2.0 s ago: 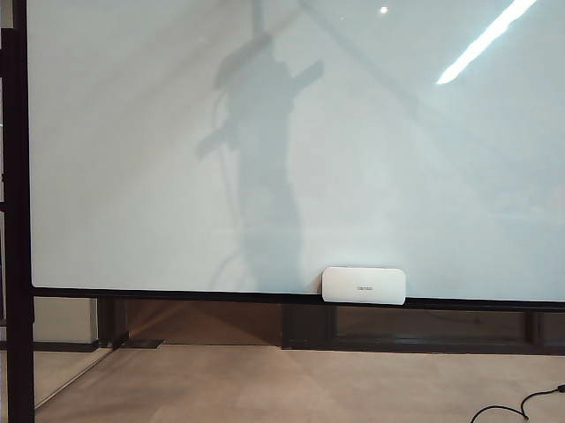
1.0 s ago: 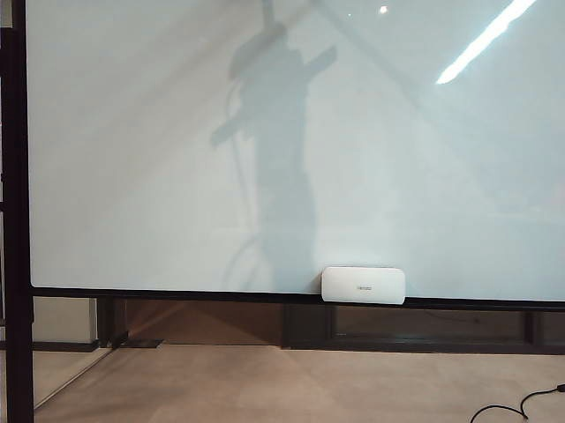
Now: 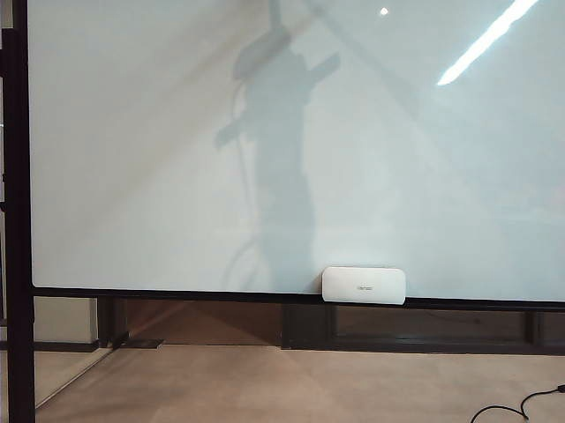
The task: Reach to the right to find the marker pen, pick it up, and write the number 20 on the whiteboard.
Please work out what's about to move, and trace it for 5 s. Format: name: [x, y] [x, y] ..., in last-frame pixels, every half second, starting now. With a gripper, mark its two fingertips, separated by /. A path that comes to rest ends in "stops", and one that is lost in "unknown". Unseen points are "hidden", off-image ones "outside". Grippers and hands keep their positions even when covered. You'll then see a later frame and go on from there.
marker pen: hidden hidden hidden [303, 8] [291, 17] [285, 29] [291, 50] [310, 50] [319, 48] hidden hidden
black robot gripper: outside outside outside [313, 32]/[325, 29] [300, 41]/[311, 39] [295, 53]/[306, 52] [303, 72]/[314, 70] [322, 76]/[333, 72] [330, 73]/[342, 70] outside outside

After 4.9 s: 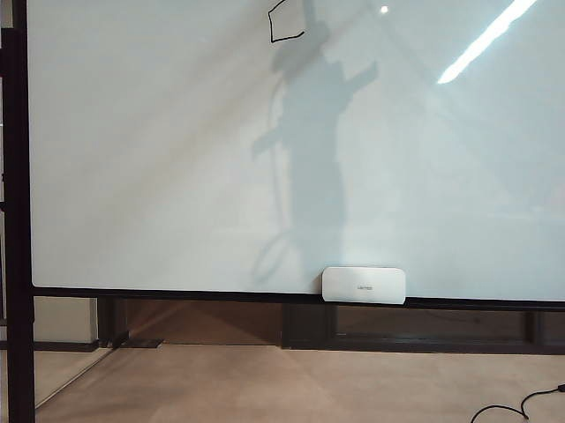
black robot gripper: outside outside outside outside [347, 74]/[358, 73] [348, 76]/[359, 74] outside [341, 9]/[352, 8] [342, 6]/[353, 5] [367, 6]/[379, 4] [373, 8]/[385, 6]

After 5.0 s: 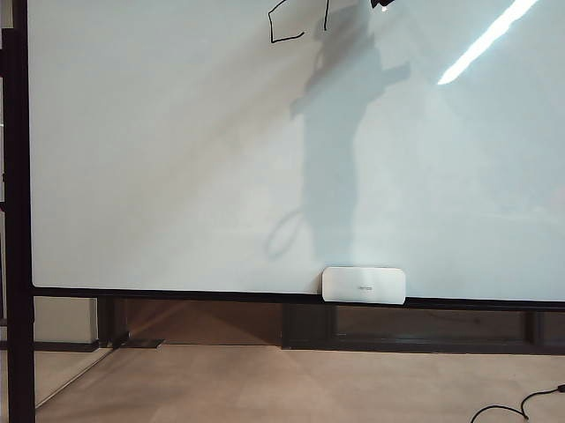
marker pen: hidden hidden hidden hidden hidden [347, 51] [336, 52] [329, 50] hidden hidden hidden
black robot gripper: [373, 8]/[385, 6] [380, 36]/[392, 33] [384, 83]/[396, 81] [384, 94]/[395, 91] [374, 94]/[386, 92] [349, 91]/[360, 91] [337, 90]/[347, 91] [331, 88]/[342, 90] outside outside outside

